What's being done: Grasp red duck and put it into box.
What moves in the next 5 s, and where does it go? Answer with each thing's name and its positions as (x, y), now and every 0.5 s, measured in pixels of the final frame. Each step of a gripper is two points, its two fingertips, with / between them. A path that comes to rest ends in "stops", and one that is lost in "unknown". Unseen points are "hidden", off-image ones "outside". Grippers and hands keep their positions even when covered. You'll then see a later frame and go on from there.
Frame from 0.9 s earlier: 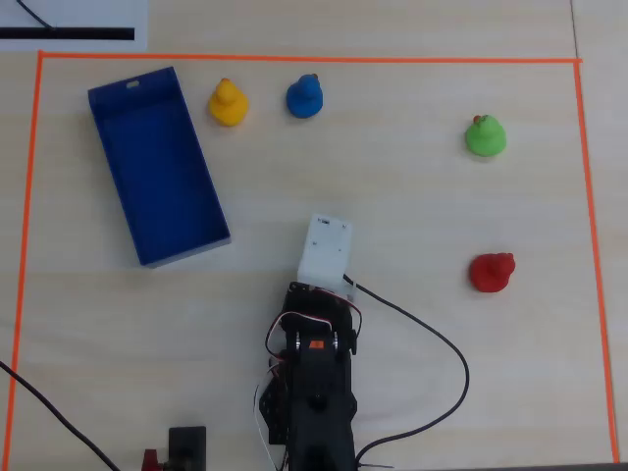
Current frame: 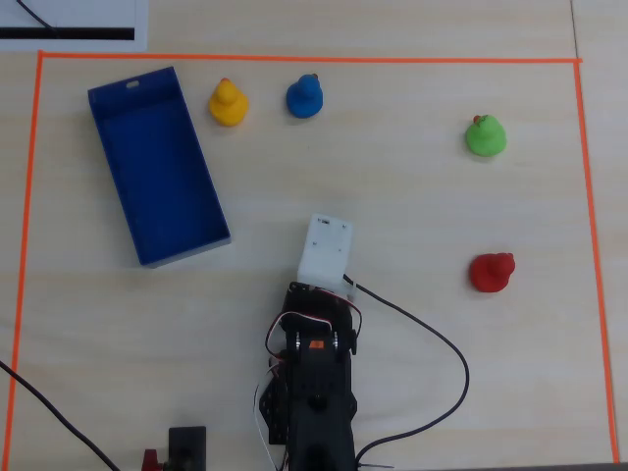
gripper: (313, 292)/(313, 291) (313, 292)/(313, 291) (313, 292)/(313, 291) (313, 292)/(312, 291) (312, 292)/(312, 291) (342, 270)/(329, 262) (454, 245)/(425, 211) (549, 274)/(526, 226) (546, 280)/(521, 230) (522, 301)/(496, 255) (506, 304)/(479, 259)

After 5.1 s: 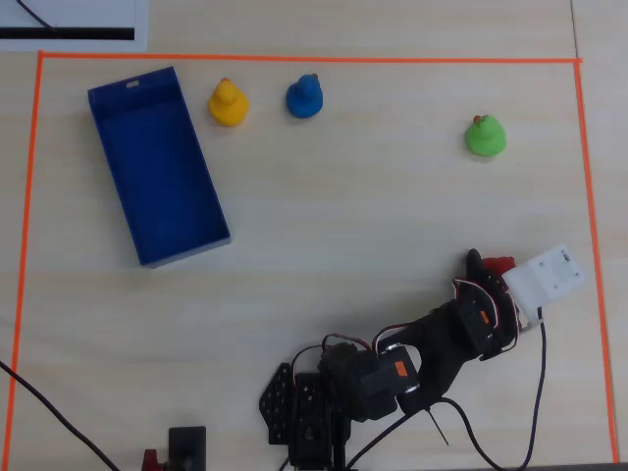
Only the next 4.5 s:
red duck: (493, 275) (493, 277) (502, 233) (303, 174) (186, 184) (170, 204) (178, 217) stops
gripper: (504, 302)/(478, 257) (499, 292)/(495, 284) (498, 243)/(494, 235) (303, 193)/(295, 187) (183, 199)/(175, 194) (171, 217)/(133, 203) (263, 176)/(256, 172) (317, 250)/(317, 250) (314, 291)/(314, 291) (316, 291)/(316, 291)

